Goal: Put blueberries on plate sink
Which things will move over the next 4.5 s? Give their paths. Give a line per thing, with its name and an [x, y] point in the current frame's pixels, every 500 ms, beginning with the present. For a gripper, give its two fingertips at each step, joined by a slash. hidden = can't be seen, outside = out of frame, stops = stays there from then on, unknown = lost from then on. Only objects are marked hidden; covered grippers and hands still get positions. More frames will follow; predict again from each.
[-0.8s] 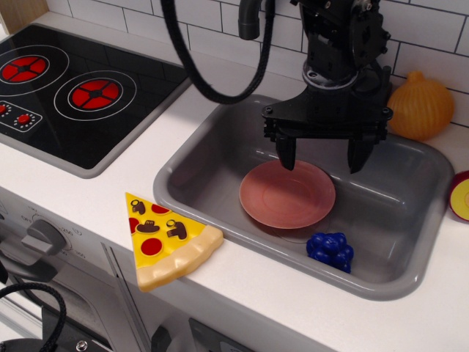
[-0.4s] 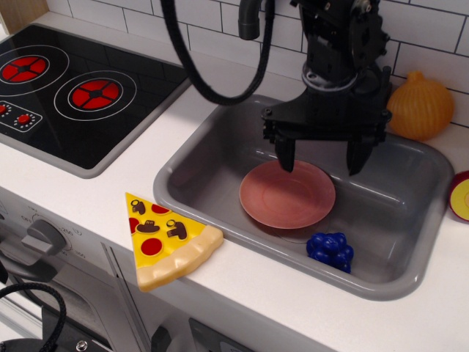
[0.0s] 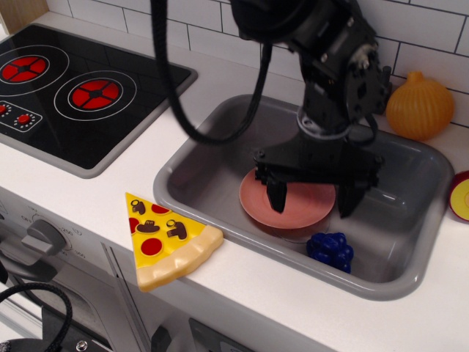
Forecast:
blue toy blueberry cluster: [330, 252] [330, 252] [333, 252] [342, 250] [350, 248] [339, 228] [315, 197] [295, 173] [292, 179] [290, 181]
black robot gripper: [279, 212]/[344, 217] [293, 239]/[359, 245] [305, 256]/[371, 262] [314, 256]/[377, 261] [322, 256]/[382, 259] [312, 238]/[369, 239] [290, 208]/[343, 207] [272, 183]/[323, 180] [273, 180]/[332, 176] [282, 169]/[347, 164]

